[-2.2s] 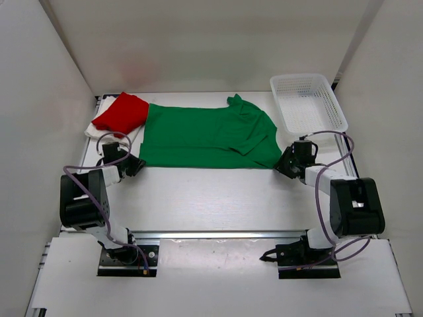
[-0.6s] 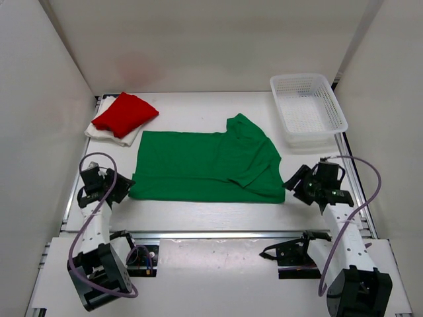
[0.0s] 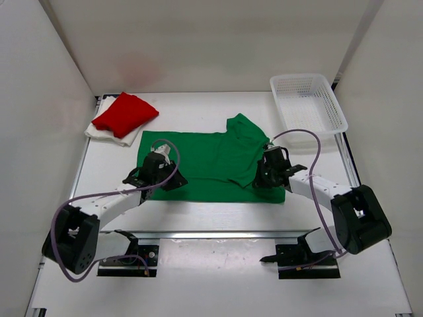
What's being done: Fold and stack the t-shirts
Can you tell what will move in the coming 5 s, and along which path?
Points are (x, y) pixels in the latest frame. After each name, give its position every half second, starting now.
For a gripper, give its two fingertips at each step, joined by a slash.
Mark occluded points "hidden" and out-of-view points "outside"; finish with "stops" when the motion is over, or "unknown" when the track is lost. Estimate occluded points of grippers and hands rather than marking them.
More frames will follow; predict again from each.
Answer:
robot's left gripper: (183, 182)/(186, 181) (179, 189)/(182, 188) (175, 187)/(177, 186) (180, 189)/(183, 188) (178, 184)/(183, 183) (187, 177)/(191, 176) (181, 175)/(185, 174) (174, 162)/(178, 160) (149, 137)/(155, 133) (144, 136)/(152, 130) (144, 131)/(151, 127)
robot's right gripper: (252, 184)/(254, 184) (248, 181)/(249, 181) (234, 143)/(235, 144) (252, 182)/(253, 182) (252, 169)/(259, 172) (248, 115)/(253, 116) (243, 115)/(250, 116) (243, 118)/(246, 118) (258, 114)/(260, 114) stops

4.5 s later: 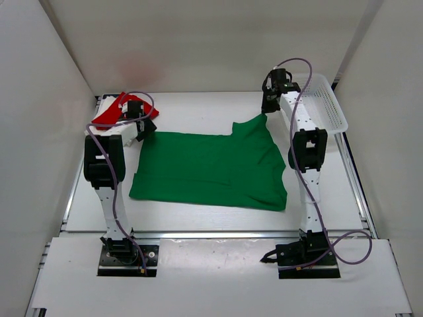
green t-shirt: (215, 168) (215, 168) (215, 168) (214, 168) (212, 170) (210, 173) (210, 180) stops
robot's left gripper: (145, 136)/(153, 130) (144, 131)/(150, 126) (144, 131)/(150, 127) (148, 130)/(148, 130) (146, 128)/(146, 128) (135, 137)/(135, 137) (133, 149)/(133, 149) (128, 156)/(131, 151) (188, 162)/(191, 161) (189, 172)/(192, 171) (191, 167)/(194, 166)
robot's right gripper: (263, 112)/(264, 112) (260, 113)/(261, 113) (259, 113)/(260, 113) (259, 110)/(261, 110) (264, 126)/(266, 126) (274, 146)/(276, 147) (272, 175)/(274, 175) (272, 183)/(281, 185) (245, 165)/(250, 165) (241, 181)/(243, 181) (238, 177)/(244, 177)

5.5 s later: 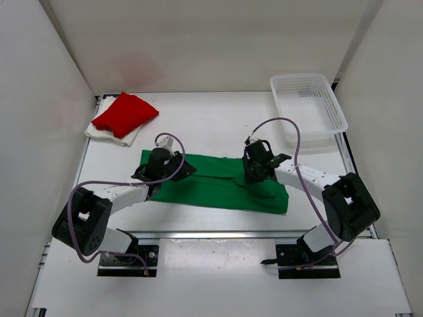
green t-shirt: (211, 182) (211, 182) (211, 185) (211, 186) (209, 187) (208, 182) (204, 167) (200, 152) (203, 148) (211, 151) (218, 153)
robot's left gripper: (193, 170)/(196, 169) (194, 170)/(196, 169) (192, 167)/(195, 166) (197, 170)/(200, 168) (183, 170)/(185, 168) (194, 166)/(198, 164) (184, 175)/(188, 173) (178, 180)/(182, 178) (179, 173)/(182, 172) (176, 167)/(179, 166) (187, 181)/(191, 180)
robot's right gripper: (245, 180)/(249, 180) (239, 189)/(241, 189) (229, 200)/(234, 200) (264, 198)/(266, 199) (265, 204)/(267, 205) (251, 175)/(253, 176) (225, 115)/(227, 116) (235, 81)/(237, 81) (220, 174)/(225, 174) (188, 175)/(190, 175) (240, 170)/(246, 171)

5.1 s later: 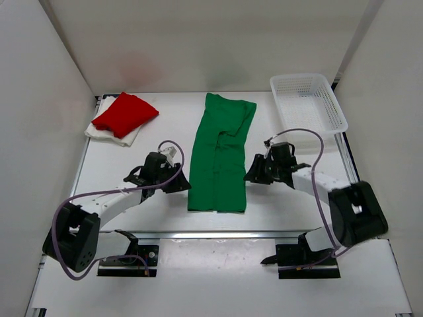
green t-shirt: (220, 154) (220, 157) (218, 164) (219, 154) (221, 144) (220, 140) (220, 141) (219, 142) (216, 145) (216, 145) (217, 160)
robot's left gripper: (184, 187)/(191, 186) (187, 201)/(193, 200) (187, 212)/(187, 212) (189, 185)/(189, 185) (195, 152)/(195, 152) (193, 139)/(194, 139) (196, 150)/(200, 148) (198, 172)/(201, 171) (187, 174)/(194, 170) (189, 178)/(191, 177) (186, 195)/(186, 195)
robot's right gripper: (244, 178)/(250, 180) (241, 208)/(245, 209) (239, 219)/(241, 219) (247, 192)/(249, 192) (249, 148)/(251, 149) (246, 146)/(247, 147) (241, 144)/(243, 144) (239, 174)/(240, 174) (243, 178)/(250, 179) (239, 176)/(241, 177) (239, 197)/(240, 197)

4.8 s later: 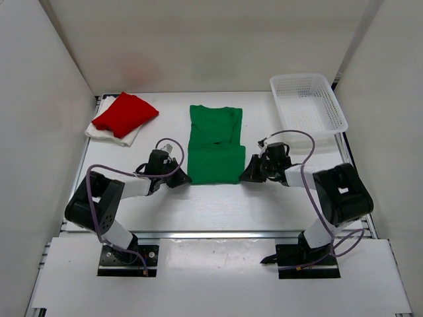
green t-shirt: (216, 146) (217, 179) (219, 157) (220, 152) (220, 153) (220, 154) (219, 154) (219, 154) (218, 154) (224, 154) (218, 124)
robot's left gripper: (191, 180)/(191, 180) (184, 211)/(184, 211) (195, 135)/(195, 135) (186, 135)/(193, 130) (203, 153)/(208, 150) (202, 166)/(207, 163) (198, 136)/(200, 134) (194, 138)/(195, 136) (180, 154)/(189, 147) (206, 151)/(210, 149) (209, 115)/(209, 115)
robot's right gripper: (239, 178)/(240, 178) (238, 219)/(239, 219) (249, 142)/(251, 142) (242, 130)/(246, 132) (231, 139)/(232, 139) (233, 136)/(234, 136) (232, 131)/(233, 131) (233, 165)/(235, 166) (229, 164)/(239, 165) (235, 170)/(245, 171) (241, 173)/(251, 175)

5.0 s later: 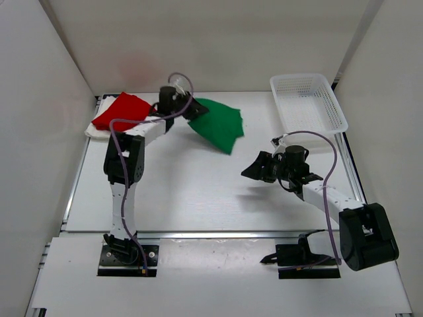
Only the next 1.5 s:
green t-shirt: (217, 123) (125, 106) (123, 112) (123, 112)
robot's left gripper: (206, 110)/(207, 110) (103, 128)/(105, 112) (123, 139)/(129, 123) (179, 171)/(194, 165)
robot's right gripper: (242, 173)/(251, 175) (235, 183)/(244, 184) (230, 194)/(246, 194) (234, 194)/(253, 192)

